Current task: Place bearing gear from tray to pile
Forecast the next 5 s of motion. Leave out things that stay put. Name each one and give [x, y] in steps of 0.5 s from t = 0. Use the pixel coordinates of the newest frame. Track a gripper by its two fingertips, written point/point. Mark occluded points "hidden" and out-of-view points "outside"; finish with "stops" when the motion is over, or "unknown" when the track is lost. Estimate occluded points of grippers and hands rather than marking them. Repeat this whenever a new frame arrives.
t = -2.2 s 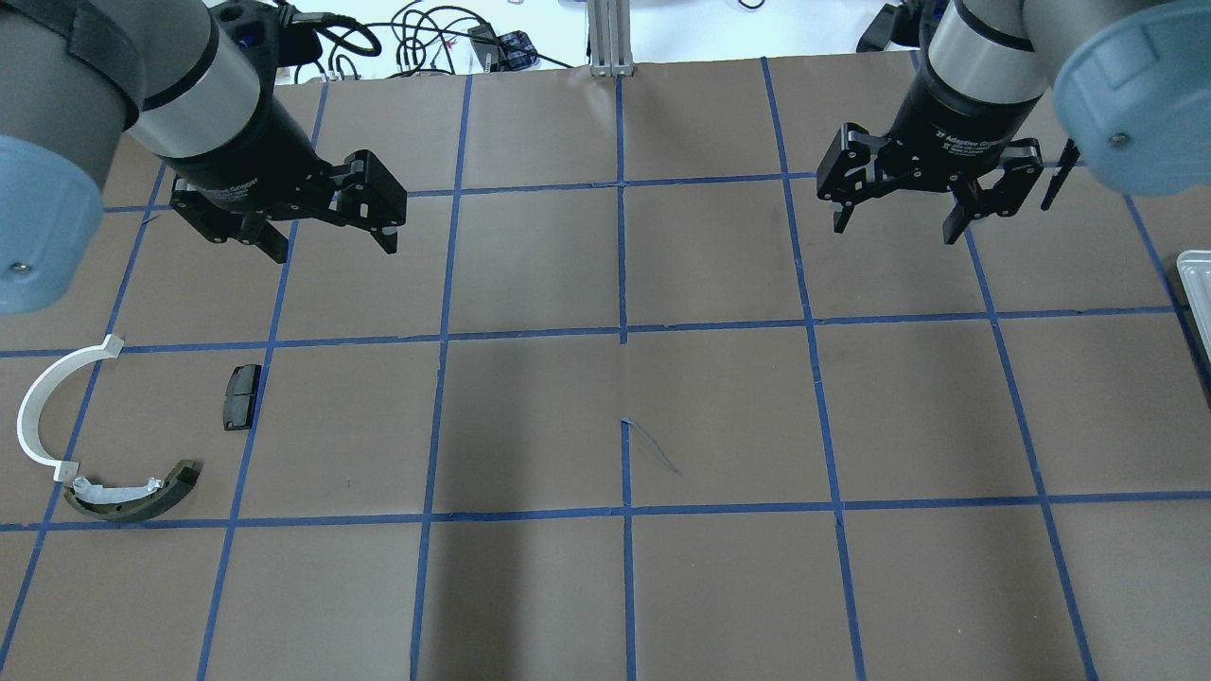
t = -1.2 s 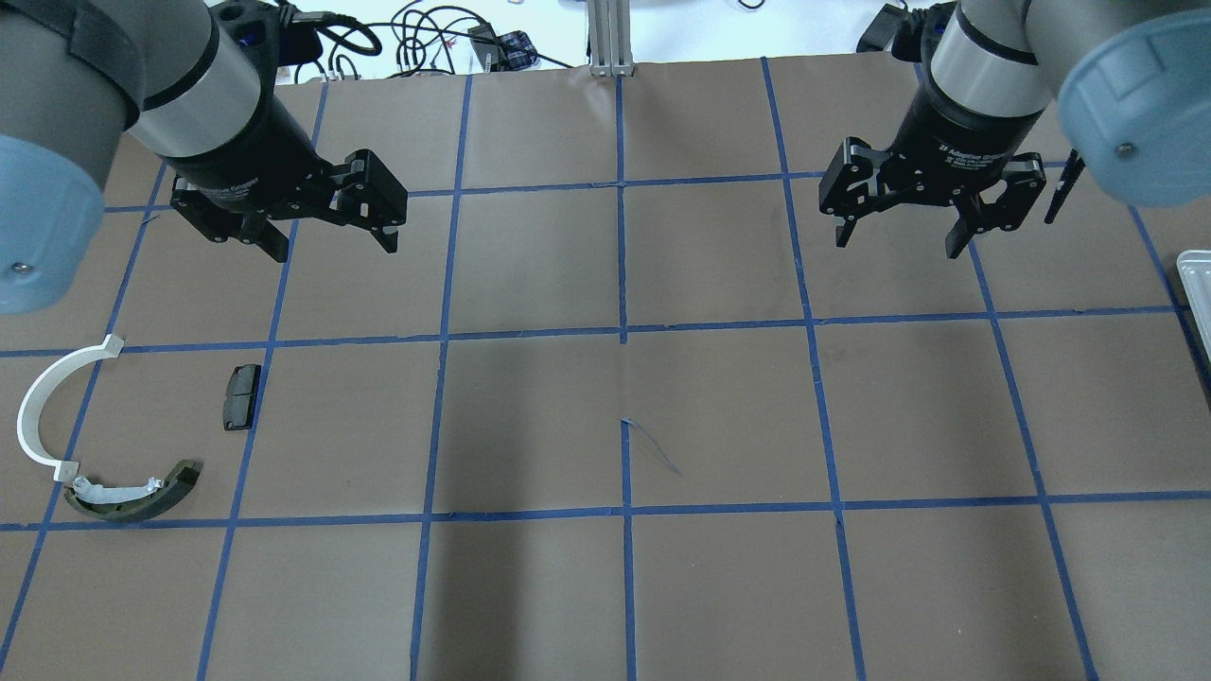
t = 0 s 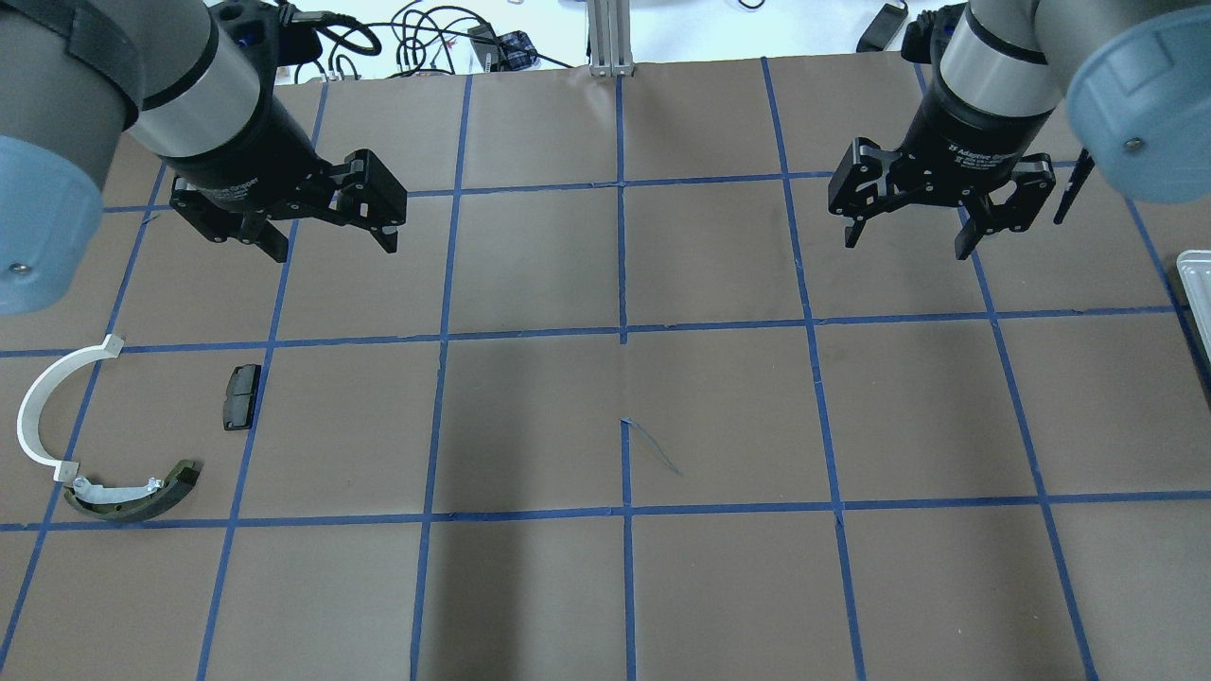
robot's right gripper: [852, 240]/[955, 252] [896, 227]/[999, 243] [1071, 217]/[1176, 237] [1188, 233]/outside outside outside outside outside outside outside outside

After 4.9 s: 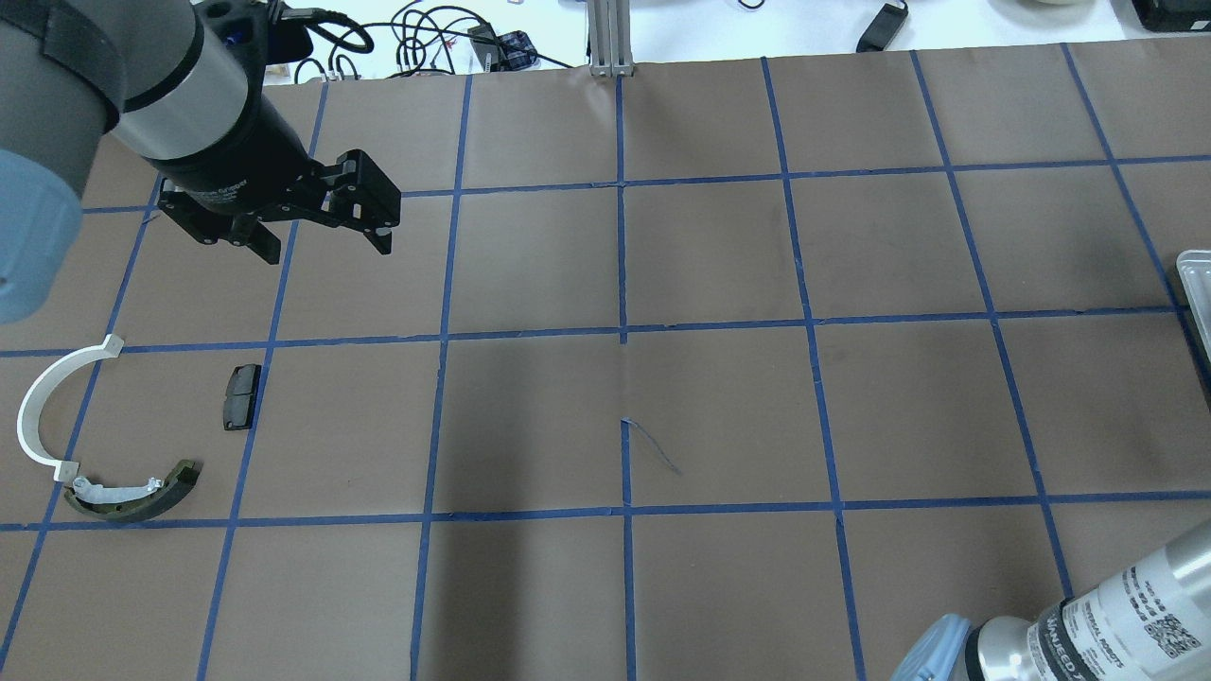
small black bearing gear: hidden hidden hidden [831, 242] [687, 302] [588, 350] [571, 375] [562, 390] stops
robot's left gripper: [283, 254]/[384, 244] [282, 254]/[384, 244] [282, 254]/[384, 244] [282, 254]/[384, 244] [281, 254]/[383, 244] [282, 255]/[384, 245] [290, 259]/[390, 250] [312, 268]/[406, 259] [416, 329]/[495, 316] [493, 362]/[563, 352] [526, 381]/[593, 376]
robot's right gripper: outside outside [1047, 232]/[1068, 234] [802, 242]/[822, 247] [643, 300]/[661, 306] [570, 353]/[587, 358] [556, 370]/[580, 378] [651, 266]/[718, 287] [870, 209]/[946, 220] [1059, 216]/[1139, 209] outside

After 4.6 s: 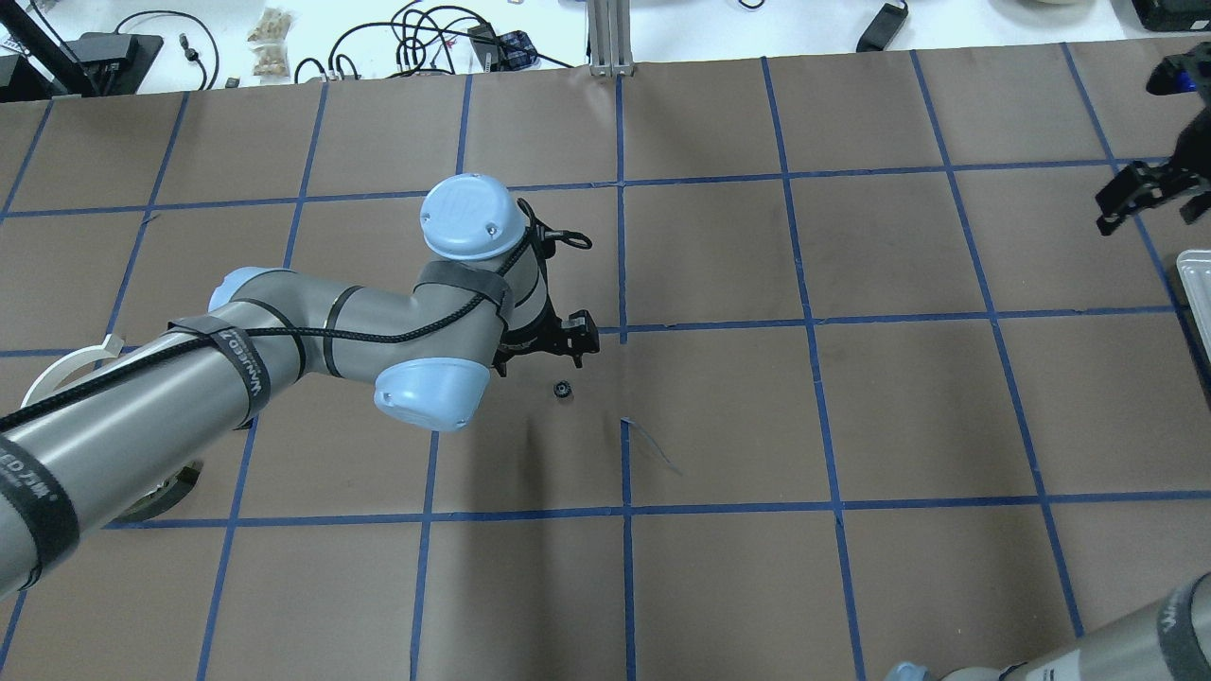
small black bearing gear: [562, 390] [562, 388] [562, 387] [548, 372] [459, 341] [310, 344] [200, 367] [197, 379] stops
robot's left gripper: [505, 367]/[574, 358] [528, 385]/[595, 380] [545, 392]/[583, 389] [547, 369]/[565, 367] [457, 338]/[476, 337] [307, 343]/[325, 342] [196, 366]/[213, 367] [181, 381]/[206, 382] [146, 364]/[209, 366] [168, 317]/[242, 310] [229, 256]/[321, 242]
robot's right gripper: [1110, 225]/[1190, 215] outside outside outside outside outside outside outside outside outside [1129, 235]/[1146, 235]

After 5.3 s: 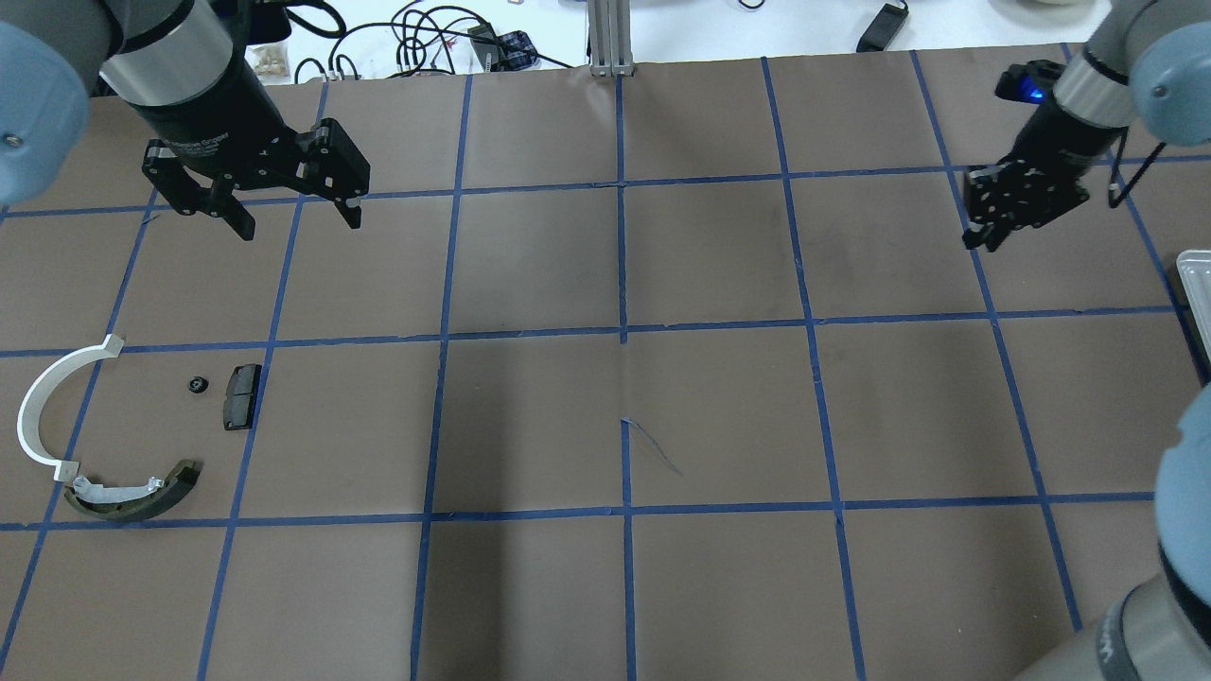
small black bearing gear: [976, 240] [786, 271] [647, 338] [584, 385] [587, 395] stops
robot's left gripper: [255, 234]/[352, 222] [262, 216]/[359, 208] [260, 215]/[358, 207] [260, 215]/[358, 207] [261, 216]/[358, 208] [274, 224]/[370, 215] [422, 270]/[508, 261] [519, 355]/[591, 347] [549, 390]/[617, 383] [557, 399]/[621, 394] [566, 393]/[622, 389]
robot's right gripper: [982, 242]/[999, 243] [777, 268]/[794, 272] [639, 340]/[655, 345] [573, 384]/[592, 391] [588, 343]/[641, 360] [698, 255]/[772, 271] [818, 213]/[909, 224] [866, 206]/[968, 211] [888, 213]/[994, 214] [872, 225]/[975, 227] [863, 222]/[965, 227]

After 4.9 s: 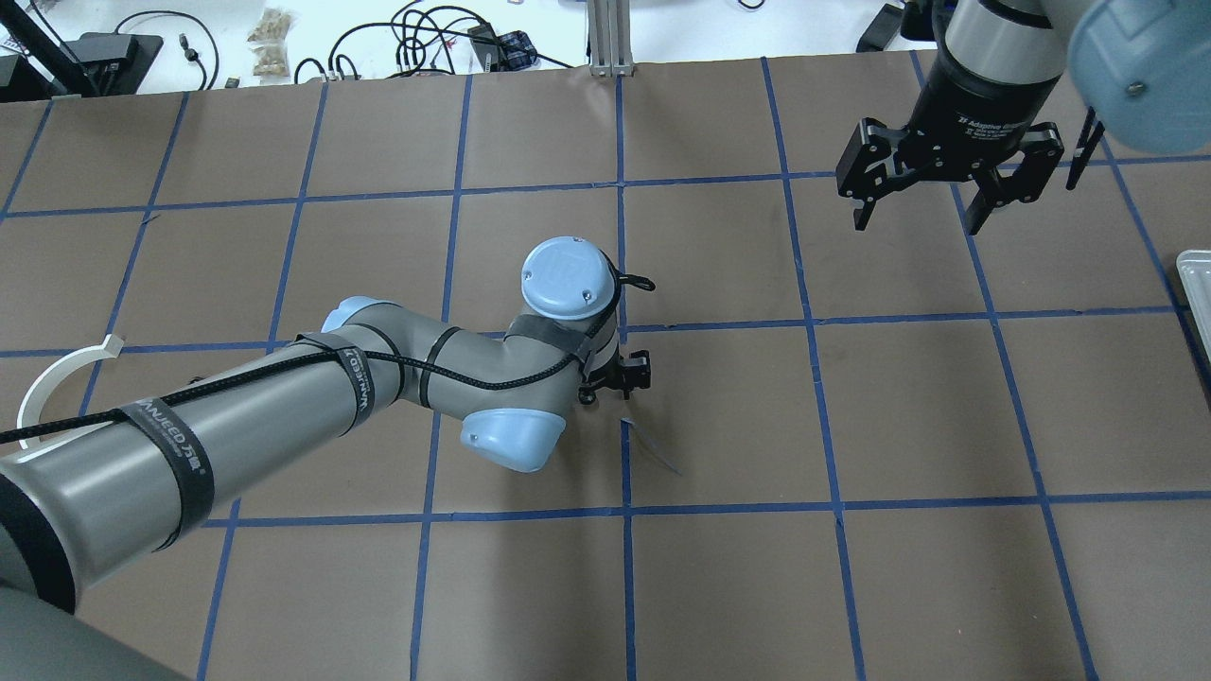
small black bearing gear: [587, 395] [586, 393] [569, 376] [417, 332] [268, 340] [179, 367] [171, 379] [172, 389] stops
robot's left gripper: [564, 395]/[622, 390] [578, 389]/[608, 386] [562, 364]/[583, 363] [425, 312]/[445, 312] [245, 342]/[265, 341] [163, 367]/[183, 368] [158, 368]/[181, 369] [113, 337]/[177, 340] [122, 291]/[203, 281] [238, 243]/[334, 231] [294, 224]/[393, 220]
robot's right gripper: [863, 223]/[965, 227] [856, 233]/[959, 238] [845, 253]/[946, 257] [854, 252]/[956, 257] stops

